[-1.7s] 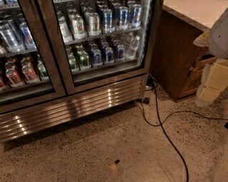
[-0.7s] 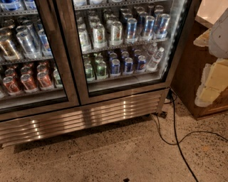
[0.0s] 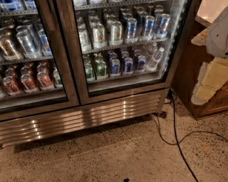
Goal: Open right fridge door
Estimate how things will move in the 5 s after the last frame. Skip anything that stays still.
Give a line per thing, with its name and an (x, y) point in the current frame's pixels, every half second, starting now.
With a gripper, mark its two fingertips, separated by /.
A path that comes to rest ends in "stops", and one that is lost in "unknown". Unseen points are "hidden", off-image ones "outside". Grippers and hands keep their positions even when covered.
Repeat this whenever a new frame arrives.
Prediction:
robot gripper with yellow fingers: (196, 102)/(192, 41) (174, 89)/(177, 37) (167, 84)/(171, 35) (148, 66)/(156, 21) (134, 55)/(142, 12) (123, 47)/(129, 6) (111, 40)/(116, 0) (99, 39)/(102, 1) (87, 38)/(89, 1) (77, 36)/(81, 0) (74, 36)/(79, 0)

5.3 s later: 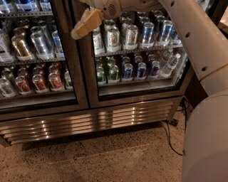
robot gripper with yellow fingers: (74, 36)/(78, 0) (81, 38)/(92, 0) (86, 47)/(99, 0) (88, 49)/(99, 3) (88, 48)/(99, 4) (88, 47)/(99, 7) (85, 44)/(95, 8) (81, 42)/(89, 7) (77, 40)/(85, 5) (77, 40)/(85, 6) (76, 41)/(85, 6)

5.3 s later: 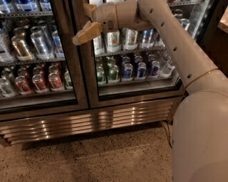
robot gripper with yellow fingers: (75, 41)/(84, 6) (71, 34)/(83, 7) (71, 27)/(80, 8) (73, 22)/(78, 9) (73, 22)/(78, 9) (73, 22)/(78, 9) (72, 22)/(78, 9) (72, 30)/(81, 8) (72, 39)/(84, 7) (71, 29)/(81, 8) (72, 23)/(78, 9)

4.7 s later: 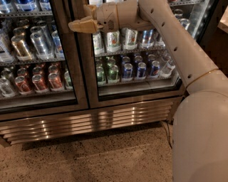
robot gripper with yellow fingers: (70, 26)/(80, 8) (73, 22)/(78, 9) (75, 17)/(76, 10) (76, 16)/(76, 10) (76, 16)/(76, 10) (73, 22)/(75, 10) (73, 22)/(75, 10) (74, 19)/(75, 10) (74, 16)/(75, 10) (74, 14)/(75, 9) (74, 12)/(75, 8)

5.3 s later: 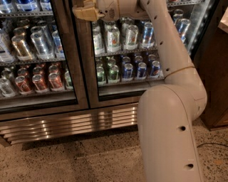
robot gripper with yellow fingers: (74, 11)/(75, 7) (72, 7)/(73, 4) (72, 11)/(73, 7) (75, 11)/(76, 7) (76, 10)/(76, 7) (75, 10)/(76, 7) (75, 10)/(76, 7) (75, 14)/(76, 7) (75, 25)/(76, 6) (73, 20)/(75, 6) (74, 14)/(75, 6)

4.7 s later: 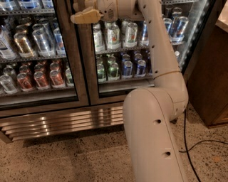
robot gripper with yellow fingers: (73, 19)/(75, 6) (74, 12)/(75, 7) (74, 9)/(75, 6) (74, 9)/(75, 6) (73, 9)/(75, 5) (74, 8)/(75, 5) (75, 8)/(76, 5) (75, 8)/(77, 5) (75, 8)/(77, 5) (74, 11)/(77, 5) (72, 18)/(77, 4)

